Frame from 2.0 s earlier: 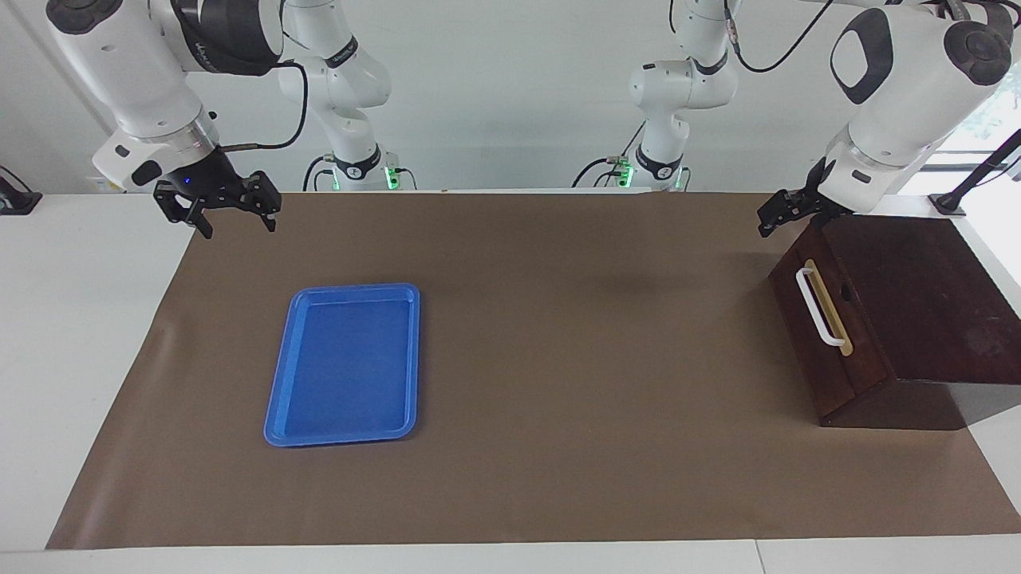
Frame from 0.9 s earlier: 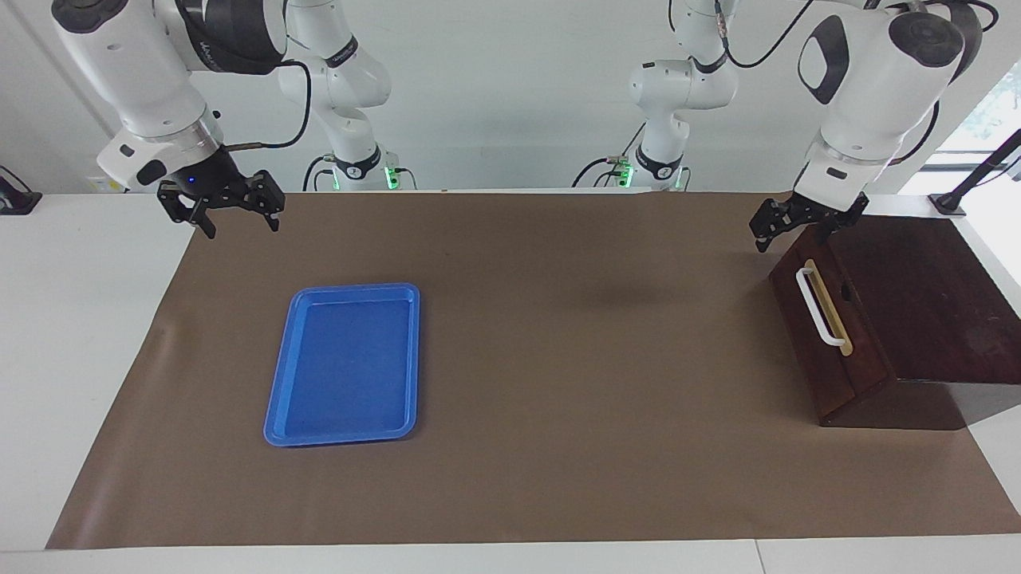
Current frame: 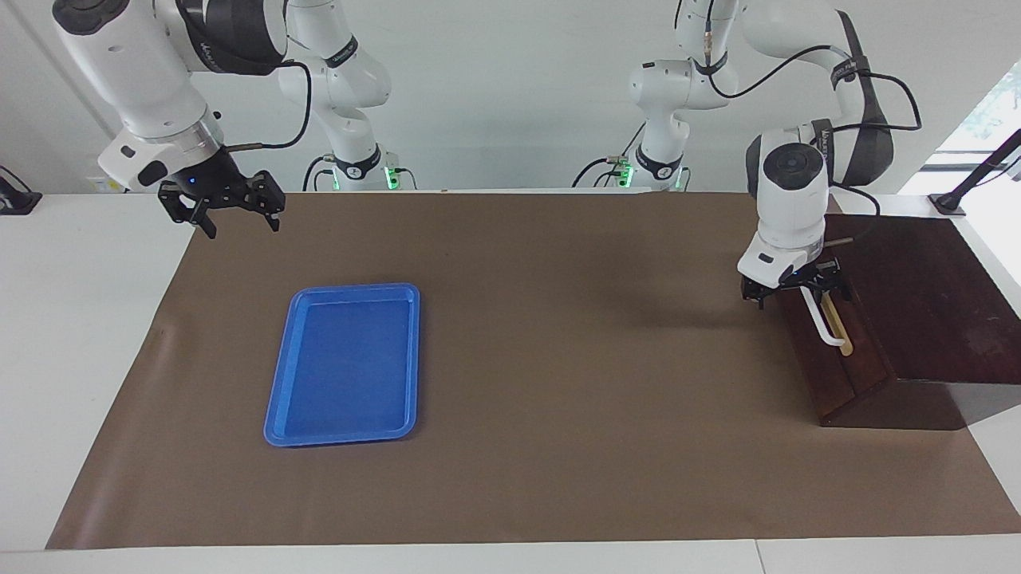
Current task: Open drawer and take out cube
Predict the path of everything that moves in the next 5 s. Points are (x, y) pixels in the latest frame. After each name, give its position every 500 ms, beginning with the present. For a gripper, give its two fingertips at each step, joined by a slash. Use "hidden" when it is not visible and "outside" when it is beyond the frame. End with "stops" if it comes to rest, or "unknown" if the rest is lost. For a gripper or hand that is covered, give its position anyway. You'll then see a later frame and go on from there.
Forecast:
wooden drawer with white handle: (876, 316) (867, 316) (813, 317) (804, 317) stops
yellow cube: hidden hidden (794, 287) (790, 287) (790, 287) (789, 287) (788, 287) (790, 284) (793, 266) (753, 256) (679, 253)
robot's left gripper: (766, 307)/(819, 300) (763, 318)/(812, 307) (699, 320)/(746, 310) (692, 316)/(739, 306) (734, 292)/(781, 274) (807, 297)/(849, 277) (784, 308)/(823, 289) (791, 303)/(818, 289) (798, 291)/(819, 279) (773, 264)/(789, 246) (664, 262)/(665, 238)
robot's right gripper: (215, 234)/(274, 227) (221, 232)/(278, 231) (276, 223)/(323, 235) (304, 219)/(343, 238) (305, 219)/(343, 238) (318, 216)/(349, 241) (355, 223)/(375, 256) (404, 230)/(415, 268) (447, 238)/(455, 279) (469, 237)/(478, 278) (493, 236)/(501, 277)

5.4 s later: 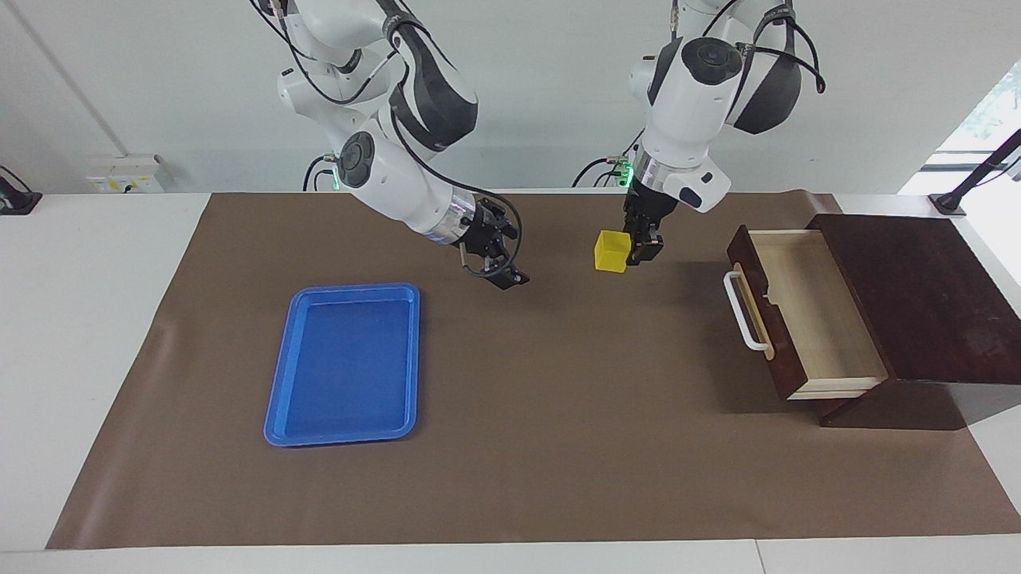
wooden drawer with white handle: (804, 317) (804, 317) (804, 317) (804, 317) (804, 317) (804, 317) (804, 317) (804, 317) (804, 317) (808, 316) (829, 315)
yellow cube: (613, 250) (609, 249) (604, 248) (601, 247) (601, 247) (601, 247) (601, 247) (601, 247) (591, 254) (515, 290) (446, 315)
robot's left gripper: (633, 263)/(628, 240) (628, 259)/(622, 236) (625, 260)/(619, 237) (621, 259)/(614, 236) (621, 259)/(614, 237) (622, 259)/(615, 237) (621, 259)/(614, 237) (623, 260)/(615, 236) (674, 278)/(659, 239) (735, 320)/(718, 281) (791, 321)/(775, 282)
robot's right gripper: (519, 239)/(526, 280) (557, 237)/(568, 278) (579, 227)/(590, 268) (588, 221)/(601, 261) (595, 226)/(608, 264) (590, 230)/(602, 269) (592, 243)/(600, 267) (592, 243)/(600, 267) (588, 247)/(595, 271) (522, 283)/(525, 310) (442, 312)/(445, 338)

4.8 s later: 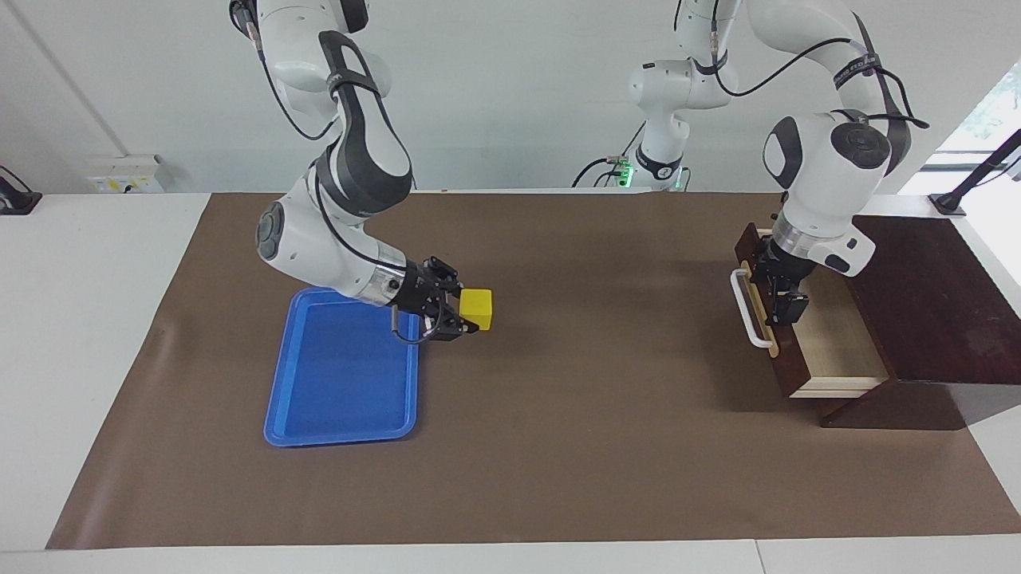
wooden drawer with white handle: (810, 316) (850, 314) (876, 316) stops
yellow cube: (475, 309) (414, 320) (391, 317) (381, 315) stops
robot's left gripper: (773, 322)/(757, 284) (818, 319)/(802, 281) (836, 313)/(820, 275) (799, 260)/(807, 223) (758, 229)/(797, 209) (731, 233)/(778, 223) (745, 230)/(794, 225) (749, 231)/(799, 227) stops
robot's right gripper: (474, 301)/(477, 328) (411, 313)/(416, 338) (384, 312)/(389, 335) (379, 309)/(383, 331) (375, 310)/(378, 337) (373, 296)/(378, 334) (366, 260)/(370, 298) (323, 234)/(341, 265) (254, 230)/(304, 236) (208, 216)/(270, 210) (214, 224)/(274, 218)

